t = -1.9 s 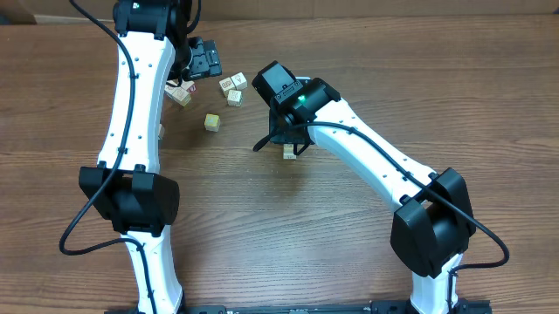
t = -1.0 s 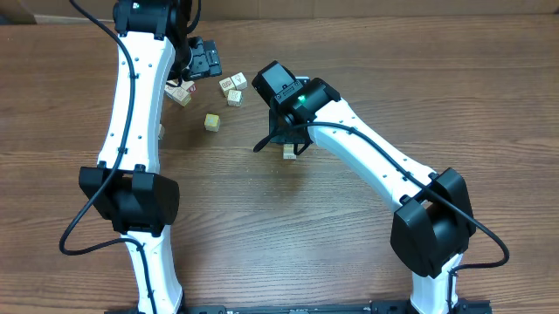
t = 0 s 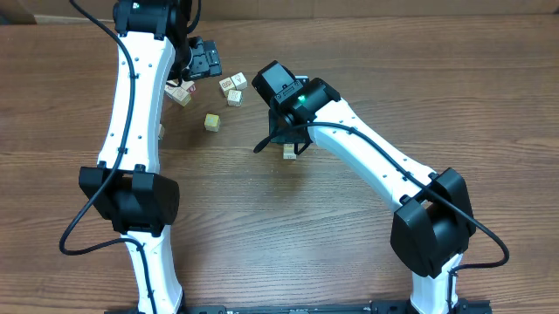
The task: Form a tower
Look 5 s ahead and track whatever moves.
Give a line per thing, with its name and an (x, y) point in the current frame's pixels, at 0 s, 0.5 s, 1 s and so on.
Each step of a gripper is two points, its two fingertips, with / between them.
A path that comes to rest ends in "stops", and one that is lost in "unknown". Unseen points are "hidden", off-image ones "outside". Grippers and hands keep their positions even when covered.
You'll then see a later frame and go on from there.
robot's right gripper: (287, 132)/(298, 132) (279, 133)/(306, 131) (278, 133)/(307, 131) (281, 138)/(305, 137) (281, 138)/(304, 137) (276, 136)/(307, 135) (270, 136)/(311, 134) (270, 136)/(311, 134) (270, 136)/(311, 134) (276, 137)/(310, 136) (283, 138)/(308, 138)

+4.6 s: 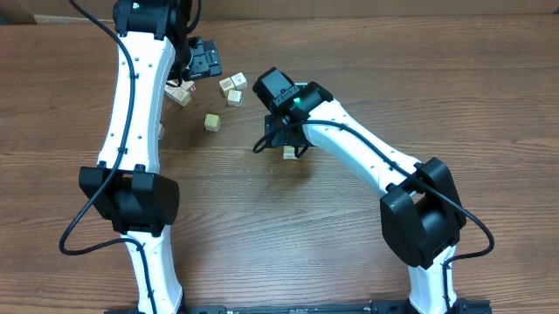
robot's right gripper: (279, 138)/(312, 137) (283, 138)/(307, 138) (286, 138)/(302, 138) (288, 138)/(300, 138) (275, 135)/(310, 136) (281, 113)/(316, 115) (285, 106)/(326, 108) (336, 89)/(377, 99) stops

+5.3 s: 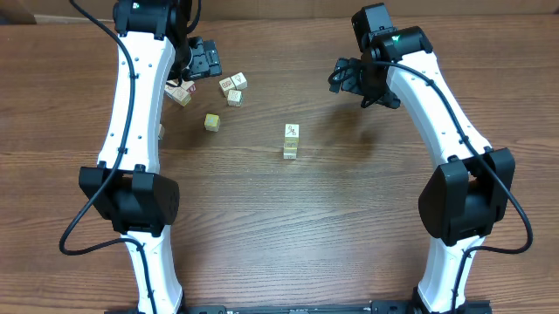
robot's left gripper: (164, 84)/(209, 73) (166, 84)/(211, 74) (189, 74)/(238, 68) (183, 58)/(237, 48) (215, 50)/(267, 44) (212, 79)/(258, 72) (177, 158)/(204, 130) (172, 199)/(197, 171) (159, 177)/(201, 170) (158, 189)/(203, 188) (152, 184)/(199, 185)

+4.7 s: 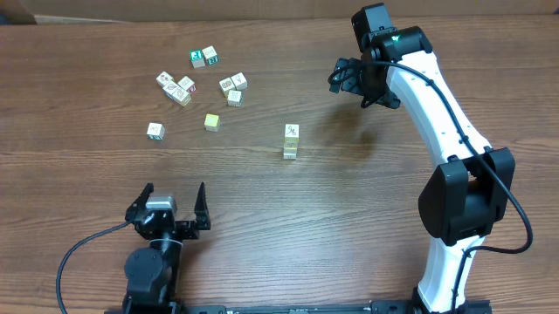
robot's right gripper: (339, 88)/(380, 98) (339, 88)/(380, 98) (339, 88)/(380, 98) (339, 88)/(380, 98) (339, 88)/(380, 98) (339, 88)/(380, 98) (339, 88)/(380, 98) (338, 81)/(380, 87) (365, 55)/(412, 54) (377, 92)/(420, 86) (381, 128)/(425, 116)

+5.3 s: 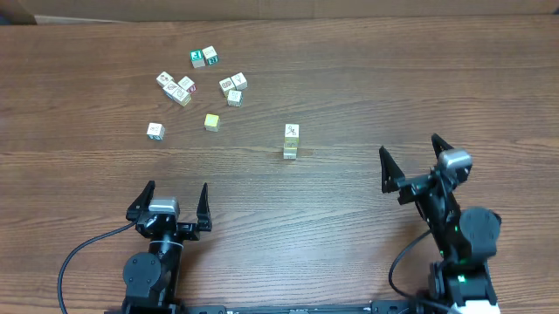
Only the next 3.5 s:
robot's right gripper: (385, 149)/(431, 136) (386, 168)/(432, 154) (383, 179)/(427, 166) stops

